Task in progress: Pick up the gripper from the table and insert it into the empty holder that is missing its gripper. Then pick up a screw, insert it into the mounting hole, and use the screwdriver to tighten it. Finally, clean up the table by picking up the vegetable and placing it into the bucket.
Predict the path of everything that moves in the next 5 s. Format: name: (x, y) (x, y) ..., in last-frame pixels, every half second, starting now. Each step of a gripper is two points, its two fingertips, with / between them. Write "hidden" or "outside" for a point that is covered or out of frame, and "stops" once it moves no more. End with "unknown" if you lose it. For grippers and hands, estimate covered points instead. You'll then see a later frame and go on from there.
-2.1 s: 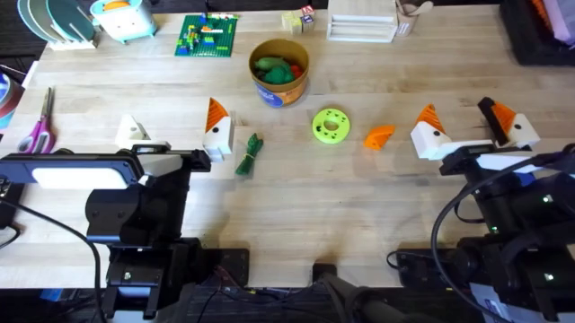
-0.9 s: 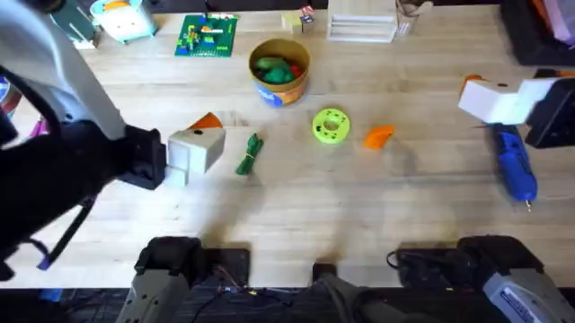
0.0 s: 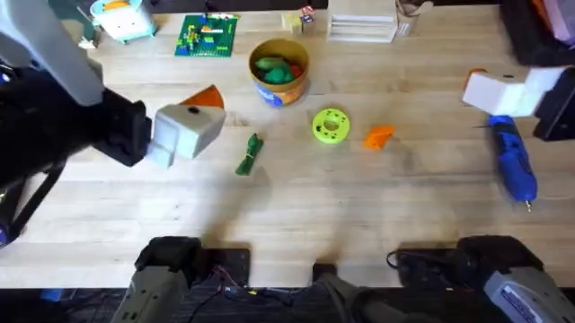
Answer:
left gripper: (90, 57)/(215, 85) (105, 13)/(235, 84) (161, 40)/(267, 107) (219, 87)/(297, 145) (237, 115)/(305, 164) (243, 121)/(309, 169) stops
right gripper: (473, 70)/(544, 68) (473, 70)/(544, 68) (473, 70)/(544, 68) (473, 70)/(544, 68) (473, 70)/(544, 68) (473, 70)/(544, 68) (469, 72)/(540, 69) (422, 99)/(477, 83) (400, 118)/(441, 99) (381, 136)/(410, 116) (372, 142)/(388, 128)

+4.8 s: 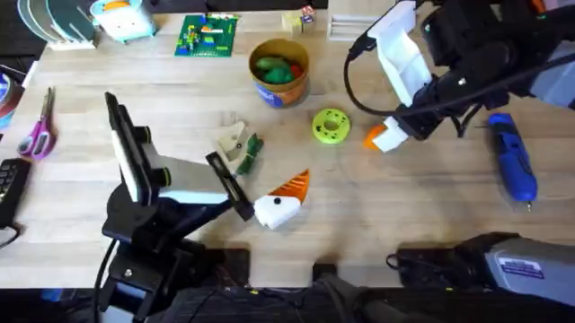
orange gripper finger: (379, 136) (377, 134) (388, 96) (347, 110) (305, 124) (269, 137) (259, 142) (250, 142) (247, 142) (244, 140) (242, 137)
left gripper: (243, 121)/(309, 169) (243, 121)/(309, 169) (243, 121)/(309, 169) (243, 121)/(309, 169) (243, 121)/(309, 169) (243, 121)/(309, 169) (243, 121)/(308, 169) (240, 120)/(307, 167) (240, 121)/(306, 166) (237, 120)/(304, 163) (233, 120)/(302, 159)
right gripper: (371, 145)/(394, 126) (374, 138)/(383, 131) (385, 88)/(392, 95) (350, 101)/(356, 110) (314, 114)/(321, 125) (282, 127)/(289, 138) (271, 130)/(278, 142) (263, 130)/(270, 142) (256, 129)/(263, 141) (252, 126)/(258, 138) (247, 122)/(253, 135)

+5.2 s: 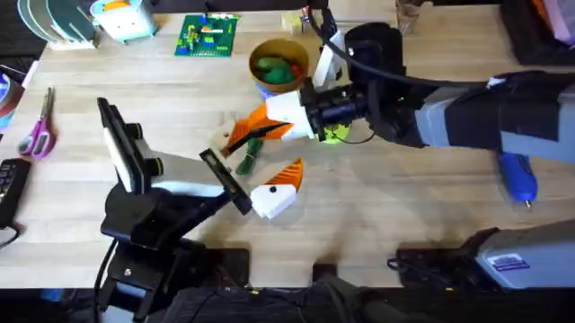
orange gripper finger: (241, 136) (244, 137) (251, 140) (257, 143) (257, 143) (255, 143) (253, 142) (242, 137) (232, 131) (229, 130) (227, 129)
left gripper: (232, 119)/(301, 158) (235, 120)/(303, 161) (244, 123)/(309, 168) (250, 127)/(312, 178) (250, 127)/(312, 178) (250, 127)/(312, 178) (247, 126)/(310, 174) (236, 121)/(304, 161) (223, 116)/(296, 146) (220, 115)/(294, 143) (217, 114)/(291, 139)
right gripper: (245, 121)/(251, 134) (246, 120)/(254, 135) (249, 116)/(262, 136) (251, 118)/(267, 137) (260, 116)/(273, 132) (260, 127)/(269, 138) (257, 127)/(264, 137) (245, 120)/(252, 130) (236, 112)/(242, 124) (233, 112)/(239, 124) (229, 111)/(236, 125)

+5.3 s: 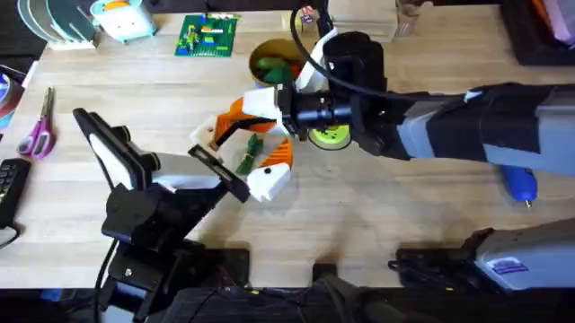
left gripper: (216, 114)/(289, 136) (217, 114)/(290, 138) (252, 112)/(294, 144) (252, 112)/(294, 144) (249, 111)/(291, 141) (245, 110)/(288, 138) (241, 109)/(286, 135) (241, 109)/(286, 135) (241, 109)/(287, 136) (244, 110)/(289, 137) (247, 111)/(291, 139)
right gripper: (227, 111)/(234, 125) (230, 109)/(241, 126) (235, 107)/(246, 123) (239, 106)/(249, 120) (235, 107)/(244, 121) (232, 108)/(239, 121) (228, 109)/(234, 121) (227, 109)/(234, 122) (227, 110)/(234, 123) (228, 110)/(236, 124) (239, 99)/(247, 113)

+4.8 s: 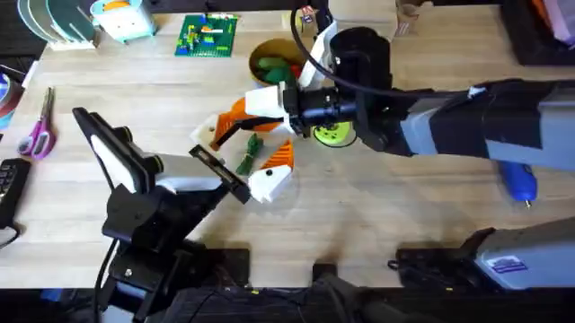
orange gripper finger: (226, 128) (231, 129) (235, 129) (258, 141) (263, 145) stops
left gripper: (245, 110)/(290, 138) (251, 113)/(292, 141) (256, 115)/(295, 144) (282, 134)/(311, 178) (287, 140)/(315, 187) stops
right gripper: (229, 110)/(237, 125) (254, 82)/(263, 96) (279, 54)/(288, 68) (297, 89)/(323, 97) (310, 133)/(335, 121) (314, 140)/(333, 126) (316, 138)/(329, 127) (317, 135)/(326, 127) (318, 133)/(324, 127) (318, 133)/(324, 127) (314, 136)/(327, 127)

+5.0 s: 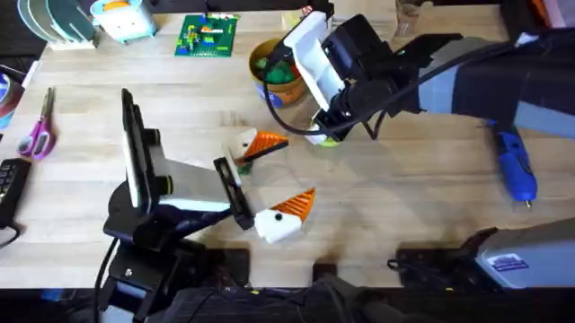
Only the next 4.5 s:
right gripper: (314, 136)/(327, 127) (315, 136)/(327, 127) (316, 136)/(326, 127) (316, 135)/(326, 127) (318, 133)/(323, 128) (319, 132)/(323, 128) (319, 108)/(324, 105) (295, 123)/(301, 121) (262, 141)/(268, 139) (247, 148)/(252, 146)

